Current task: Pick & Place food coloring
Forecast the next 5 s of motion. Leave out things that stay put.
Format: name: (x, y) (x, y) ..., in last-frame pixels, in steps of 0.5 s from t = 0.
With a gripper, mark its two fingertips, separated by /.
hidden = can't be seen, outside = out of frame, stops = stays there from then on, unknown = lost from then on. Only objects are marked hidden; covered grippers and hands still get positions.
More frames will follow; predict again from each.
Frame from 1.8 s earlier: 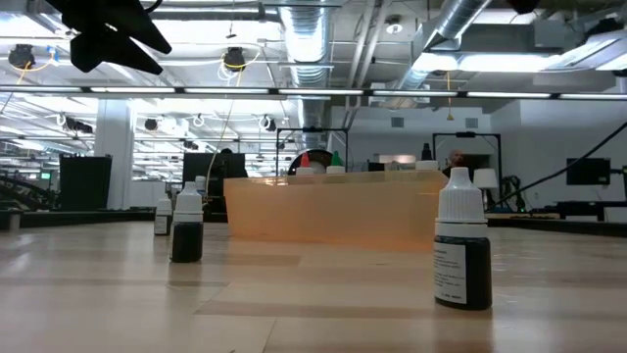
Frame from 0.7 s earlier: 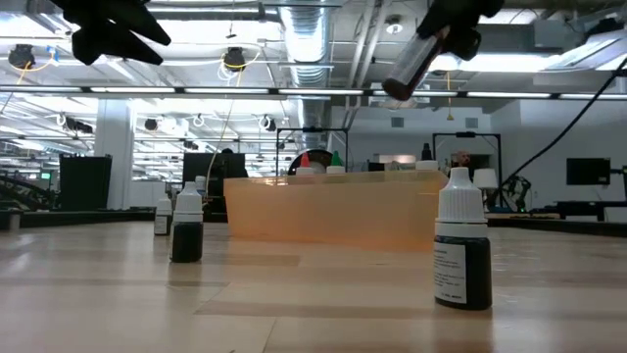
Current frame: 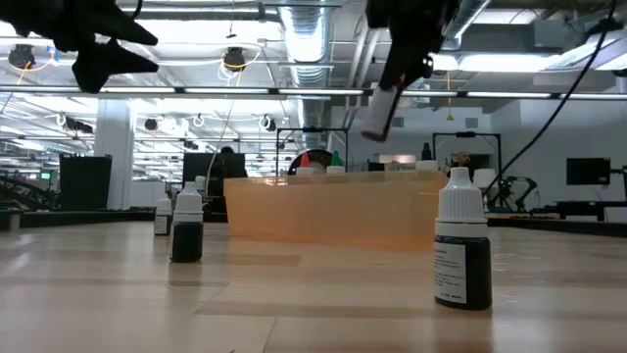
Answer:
pink-capped food coloring bottle: (385, 102) (381, 145) (380, 185) hidden hidden (384, 190) stops
robot's left gripper: (160, 69)/(159, 46) (152, 94)/(151, 73) (152, 95)/(151, 74) (151, 98)/(150, 76) (151, 98)/(150, 76) (151, 98)/(150, 78) (147, 106)/(147, 86) (147, 106)/(147, 86) (145, 105)/(143, 83) stops
robot's right gripper: (383, 89)/(385, 98) (383, 148)/(383, 152) (376, 172)/(375, 173) (378, 185)/(377, 183) (375, 178)/(375, 177) (352, 108)/(353, 111) (369, 74)/(369, 81) (377, 75)/(377, 81) (424, 43)/(410, 58) outside/(459, 4) (537, 36)/(514, 59)

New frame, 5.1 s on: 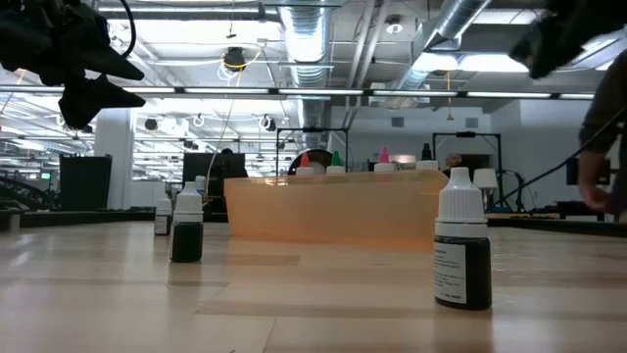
robot's left gripper: (145, 103)/(143, 80) (145, 104)/(144, 80) (145, 104)/(144, 80) (143, 103)/(140, 78) (141, 103)/(137, 77) (140, 102)/(135, 76) (140, 102)/(135, 76) (140, 102)/(134, 76) (121, 95)/(105, 63) stops
robot's right gripper: (564, 54)/(537, 76) outside outside outside outside outside outside outside outside outside outside

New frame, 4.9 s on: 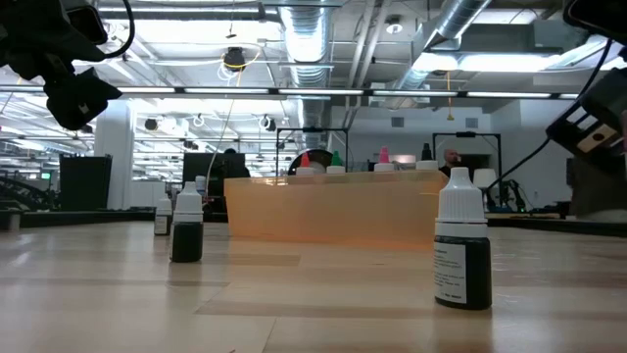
large red food coloring bottle: hidden (625, 169) (625, 169) (625, 169) (619, 167) (615, 167) (601, 168) (578, 171) (572, 171) (565, 171) (565, 171)
robot's right gripper: outside outside outside outside outside/(583, 156) outside/(582, 158) outside/(566, 156) (625, 97)/(538, 157) (598, 116)/(521, 165) outside/(535, 217) (589, 158)/(508, 205)

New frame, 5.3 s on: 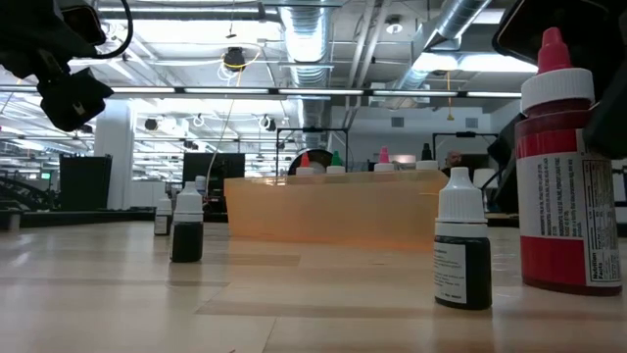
large red food coloring bottle: (565, 171) (536, 175) (546, 173) (470, 146) (394, 119) (320, 100) (299, 124) (302, 154) hidden hidden hidden
robot's left gripper: (112, 94)/(94, 59) (112, 94)/(94, 59) (112, 94)/(94, 59) (110, 97)/(93, 62) (111, 96)/(92, 62) (112, 98)/(93, 64) (109, 96)/(88, 63) (108, 99)/(86, 67) (107, 101)/(85, 69) (105, 105)/(83, 74) (105, 106)/(83, 75)
robot's right gripper: (585, 155)/(505, 203) (527, 165)/(487, 203) (514, 164)/(489, 190) (416, 53)/(406, 79) (367, 61)/(367, 74) (301, 107)/(310, 112) (283, 141)/(297, 144) (276, 165)/(291, 169) (286, 181)/(302, 184) (284, 199)/(301, 200) (280, 198)/(304, 200)

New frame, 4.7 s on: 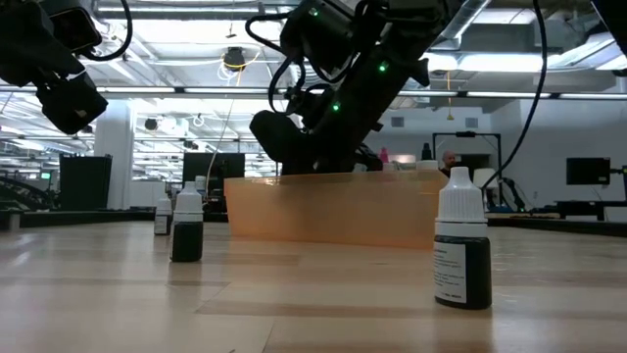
robot's left gripper: (105, 106)/(83, 75) (105, 106)/(83, 75) (105, 106)/(83, 75) (105, 105)/(83, 74) (106, 106)/(85, 75) (112, 92)/(91, 58) (126, 85)/(109, 52) (133, 101)/(123, 69) (163, 47)/(149, 17) (160, 60)/(146, 32) (159, 59)/(144, 30)
robot's right gripper: (282, 199)/(301, 200) (279, 198)/(305, 200) (282, 190)/(305, 194) (284, 104)/(303, 110) (356, 100)/(370, 103) (442, 81)/(456, 89) (471, 89)/(487, 96) (444, 125)/(457, 128) (452, 161)/(460, 161) (456, 169)/(459, 167) (457, 171)/(456, 169)

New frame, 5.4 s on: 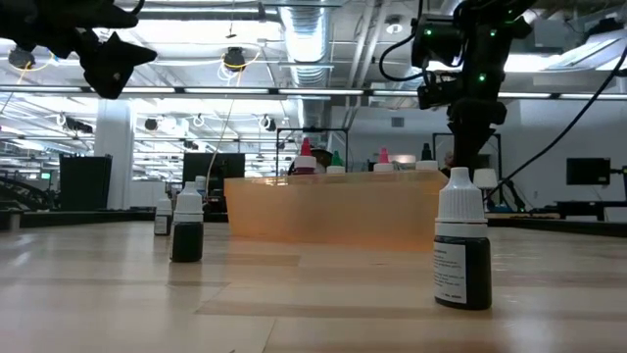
small green dropper bottle: hidden hidden hidden hidden hidden hidden hidden hidden (443, 101) (392, 97) (345, 111)
robot's left gripper: (157, 56)/(140, 27) (155, 62)/(138, 34) (154, 65)/(137, 38) (154, 65)/(137, 38) (154, 65)/(137, 37) (154, 65)/(137, 37) (154, 65)/(137, 37) (154, 66)/(137, 38) (154, 66)/(137, 38) (152, 72)/(135, 45) (129, 82)/(104, 51)
robot's right gripper: (457, 171)/(456, 169) (450, 171)/(450, 170) (445, 195)/(446, 194) (443, 217)/(445, 213) (446, 217)/(447, 214) (448, 216)/(449, 215) (451, 215)/(452, 214) (458, 158)/(459, 159) (452, 81)/(450, 87) (392, 72)/(392, 77) (345, 138)/(348, 139)

